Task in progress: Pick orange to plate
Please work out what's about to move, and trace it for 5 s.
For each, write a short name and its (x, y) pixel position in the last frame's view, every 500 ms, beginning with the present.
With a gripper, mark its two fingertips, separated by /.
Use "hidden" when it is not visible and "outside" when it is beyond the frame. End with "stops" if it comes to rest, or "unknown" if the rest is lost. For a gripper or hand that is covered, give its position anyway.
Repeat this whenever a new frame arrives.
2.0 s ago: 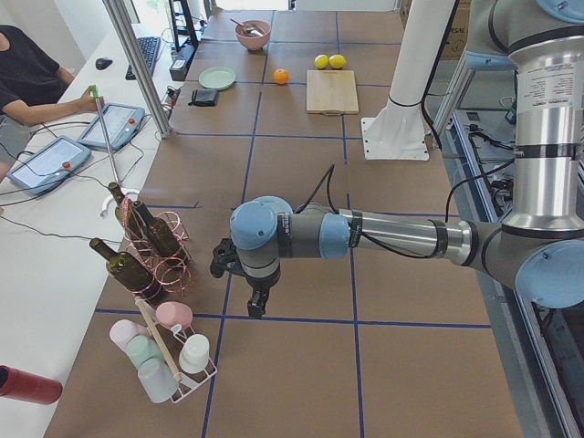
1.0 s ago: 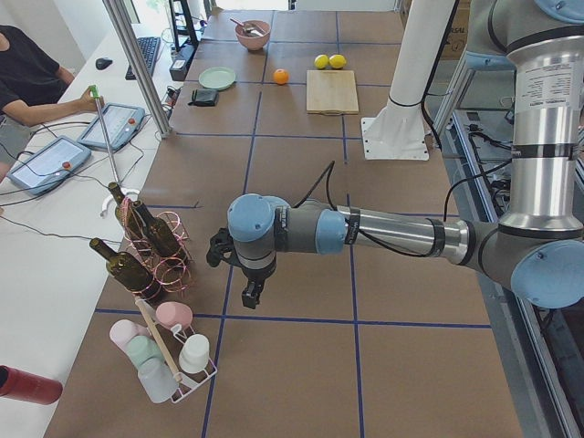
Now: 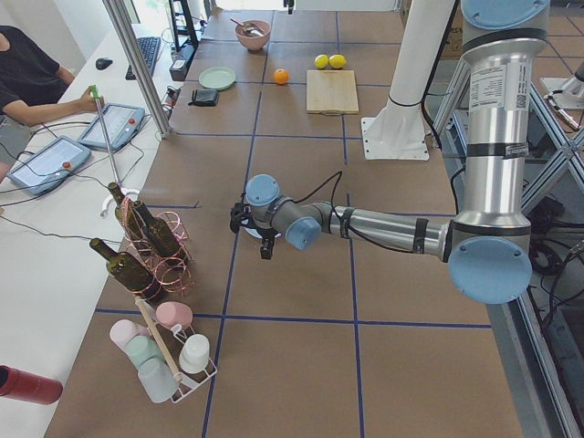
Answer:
light blue plate: (268, 218) (268, 218) (268, 218) (270, 198) (275, 153) (283, 135) stops
robot's left gripper: (269, 254)/(274, 229) (273, 248)/(275, 226) (273, 246)/(274, 228) (273, 232)/(273, 230) (269, 173)/(269, 172) (285, 143)/(285, 143) (291, 142)/(291, 142) (290, 143)/(290, 143) (289, 148)/(289, 147) (288, 147)/(287, 134) (288, 146)/(286, 129)
robot's right gripper: (290, 14)/(286, 8) (291, 16)/(286, 10) (291, 17)/(287, 12) (291, 17)/(286, 12) (290, 18)/(286, 13) (289, 22)/(284, 17) (286, 24)/(282, 19) (282, 31)/(278, 26) (281, 37)/(278, 31) (280, 55)/(279, 48) (280, 69)/(281, 60)

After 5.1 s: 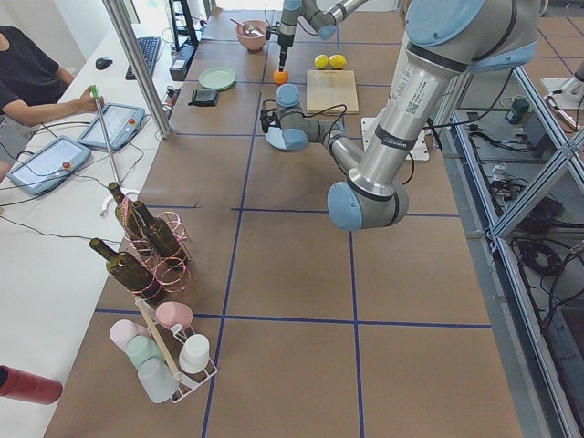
robot's left gripper: (288, 146)/(286, 128) (287, 146)/(286, 128) (287, 146)/(286, 129) (287, 145)/(286, 128) (288, 142)/(286, 124) (285, 131)/(284, 112) (271, 149)/(272, 129) (270, 160)/(272, 139) stops
robot's right gripper: (280, 71)/(281, 62) (282, 76)/(283, 67) (281, 80)/(282, 70) (279, 82)/(280, 72) (278, 82)/(280, 74) (275, 81)/(277, 74) (273, 102)/(278, 96) (272, 123)/(277, 117) (277, 130)/(282, 124) stops

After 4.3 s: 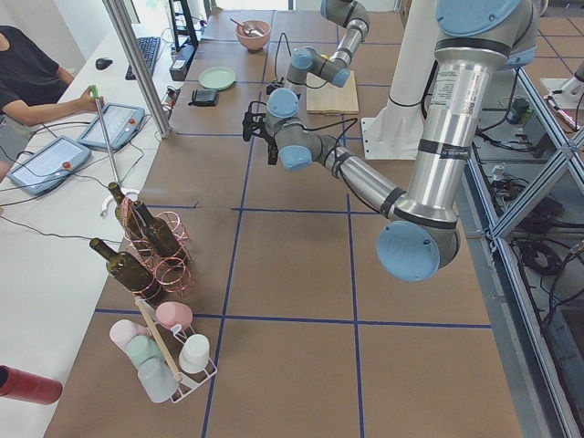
robot's left gripper: (270, 160)/(272, 138) (270, 161)/(272, 139) (270, 160)/(272, 138) (270, 162)/(272, 139) (265, 186)/(272, 165) (241, 245)/(257, 223) (248, 285)/(262, 255) (264, 296)/(274, 265) (267, 298)/(276, 267) (255, 297)/(266, 266) (274, 311)/(282, 278)
robot's right gripper: (277, 132)/(282, 125) (279, 134)/(284, 127) (279, 132)/(285, 124) (281, 110)/(287, 104) (271, 67)/(277, 63) (272, 27)/(273, 21) (284, 6)/outside stops

